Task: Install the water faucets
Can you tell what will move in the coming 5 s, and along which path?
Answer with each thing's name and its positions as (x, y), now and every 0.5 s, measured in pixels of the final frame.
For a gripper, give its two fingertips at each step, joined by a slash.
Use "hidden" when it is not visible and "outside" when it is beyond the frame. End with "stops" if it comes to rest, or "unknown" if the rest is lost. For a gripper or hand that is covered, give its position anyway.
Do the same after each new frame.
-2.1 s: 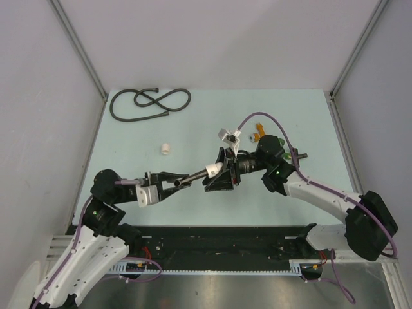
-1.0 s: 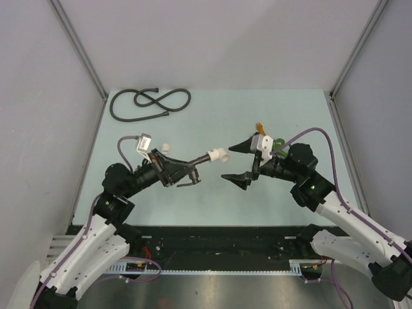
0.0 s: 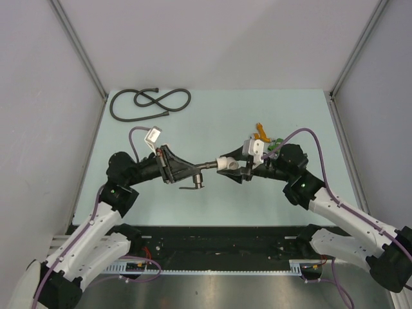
dark metal lever faucet: (198, 173) (187, 180) (184, 187) (187, 180) (189, 173) (191, 172) (189, 174) (186, 178) (182, 168) (188, 166) (194, 167)
white plastic elbow fitting: (227, 164) (216, 172) (210, 175) (212, 169) (216, 165) (219, 166) (218, 169) (212, 170) (209, 156) (215, 155) (223, 158)
robot's left gripper: (199, 168)/(200, 169) (185, 177)/(186, 183) (183, 185)/(184, 191) (182, 173)/(184, 178) (189, 165)/(190, 166) (191, 162)/(191, 163) (188, 166)/(190, 169) (183, 176)/(185, 181) (180, 165)/(182, 170) (187, 161)/(188, 163) (193, 165)/(193, 166)
robot's right gripper: (217, 171)/(219, 158) (207, 180)/(206, 169) (204, 184)/(201, 178) (215, 167)/(217, 152) (213, 176)/(221, 151) (210, 173)/(215, 159) (208, 176)/(210, 166) (205, 182)/(203, 177) (212, 168)/(214, 156) (215, 171)/(223, 147) (216, 165)/(219, 154)

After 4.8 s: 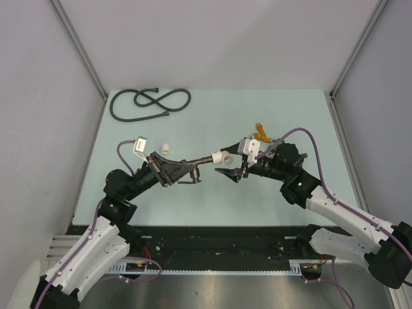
dark metal lever faucet: (194, 167) (194, 167) (189, 174) (190, 173) (192, 158) (191, 156) (189, 159) (190, 161) (187, 162) (181, 160) (183, 160)
white plastic elbow fitting: (222, 158) (223, 159) (218, 167) (218, 167) (223, 156) (221, 157) (217, 161) (214, 164) (211, 164) stops
robot's left gripper: (192, 164)/(192, 165) (191, 163)/(192, 165) (185, 174)/(187, 179) (183, 174)/(183, 175) (170, 156)/(180, 174) (187, 159)/(191, 156) (188, 162)/(190, 154) (189, 166)/(190, 163) (184, 163)/(184, 162) (179, 163)/(181, 165) (170, 159)/(177, 172)
robot's right gripper: (215, 168)/(220, 150) (215, 166)/(218, 154) (211, 175)/(210, 169) (212, 172)/(211, 169) (214, 161)/(216, 157) (213, 164)/(218, 157) (210, 168)/(216, 157) (210, 171)/(215, 160) (206, 170)/(212, 161) (202, 169)/(205, 164) (206, 164)/(209, 160)

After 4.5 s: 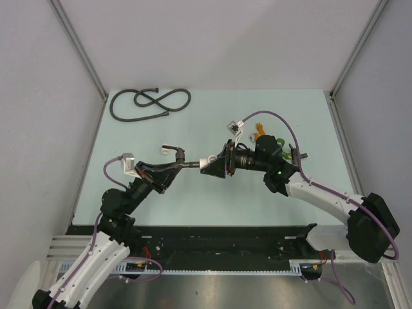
dark metal lever faucet: (181, 160) (183, 160) (185, 159) (185, 160) (182, 166) (182, 172) (180, 170) (187, 176) (192, 174) (237, 146) (312, 161)
white plastic elbow fitting: (208, 162) (211, 161) (213, 161) (214, 161) (211, 168) (209, 167) (205, 166) (209, 177) (215, 177) (258, 153) (330, 171)
robot's left gripper: (179, 164)/(181, 165) (170, 159)/(176, 171) (182, 159)/(183, 161) (189, 157)/(190, 158) (185, 161)/(187, 167) (183, 168)/(186, 176) (179, 164)/(182, 170) (187, 172)/(190, 178) (186, 174)/(189, 181) (137, 153)/(160, 167) (130, 159)/(154, 165)
robot's right gripper: (201, 169)/(205, 165) (207, 164)/(210, 159) (208, 165)/(212, 157) (206, 170)/(210, 161) (205, 176)/(206, 169) (206, 175)/(206, 169) (217, 170)/(223, 148) (200, 189)/(204, 167) (200, 189)/(202, 177) (247, 152)/(257, 148) (310, 156)/(319, 163)

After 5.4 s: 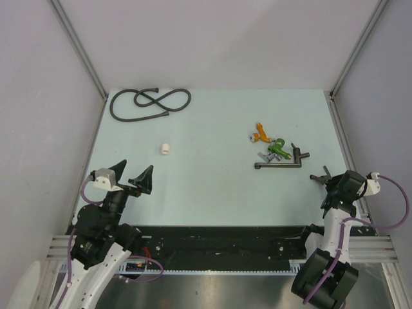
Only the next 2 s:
white plastic elbow fitting: (335, 196) (329, 201) stops
robot's left gripper: (126, 160)/(151, 164) (117, 162)/(141, 160) (98, 164)/(120, 155) stops
robot's right gripper: (331, 179)/(336, 189) (336, 178)/(345, 200) (347, 155)/(361, 176) (357, 163)/(380, 181) (364, 173)/(382, 195)

